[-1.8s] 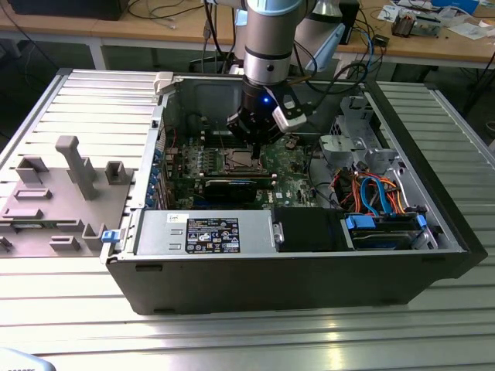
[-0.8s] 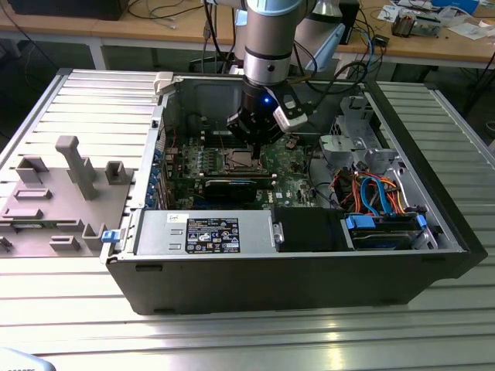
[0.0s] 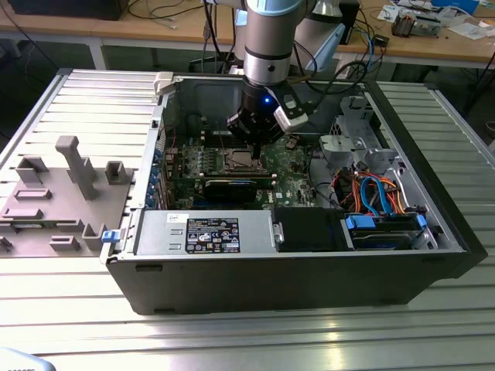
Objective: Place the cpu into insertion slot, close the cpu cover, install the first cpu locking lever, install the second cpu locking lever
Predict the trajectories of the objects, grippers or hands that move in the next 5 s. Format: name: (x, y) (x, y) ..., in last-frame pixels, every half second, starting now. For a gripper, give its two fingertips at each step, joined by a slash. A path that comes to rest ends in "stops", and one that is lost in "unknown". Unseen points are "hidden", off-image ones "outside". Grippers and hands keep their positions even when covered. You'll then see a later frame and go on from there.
gripper: (255, 157)/(255, 157) (255, 157)/(255, 157) (255, 157)/(255, 157) (255, 157)/(255, 157) (255, 157)/(255, 157) (255, 157)/(255, 157) (255, 157)/(255, 157) (255, 157)/(255, 157) (253, 157)/(252, 157) (249, 156)/(249, 156) (245, 155)/(245, 155)

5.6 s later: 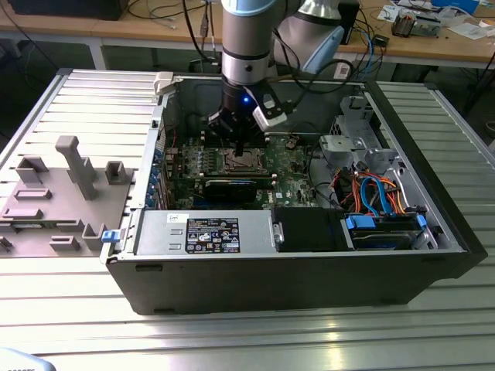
gripper: (240, 154)/(239, 154) (234, 153)/(234, 153) (230, 153)/(229, 153) (225, 153)/(225, 153) (221, 153)/(221, 153) (217, 153)/(217, 153) (211, 152)/(211, 152) (209, 145)/(209, 145) (209, 140)/(209, 140) stops

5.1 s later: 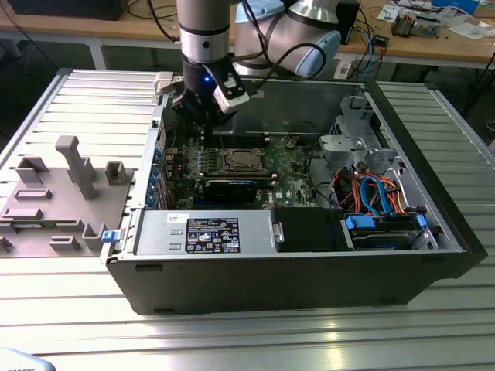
metal CPU locking lever: (222, 141) (222, 141) (222, 141) (222, 141) (222, 141) (222, 141) (222, 141) (225, 141) (229, 141) (233, 141) (237, 141)
gripper: (209, 140)/(208, 140) (209, 137)/(209, 137) (209, 136)/(209, 136) (209, 135)/(209, 135) (209, 134)/(209, 134) (209, 133)/(209, 133) (211, 132)/(211, 132) (216, 132)/(215, 132) (220, 132)/(220, 132) (224, 132)/(224, 132) (227, 132)/(226, 132)

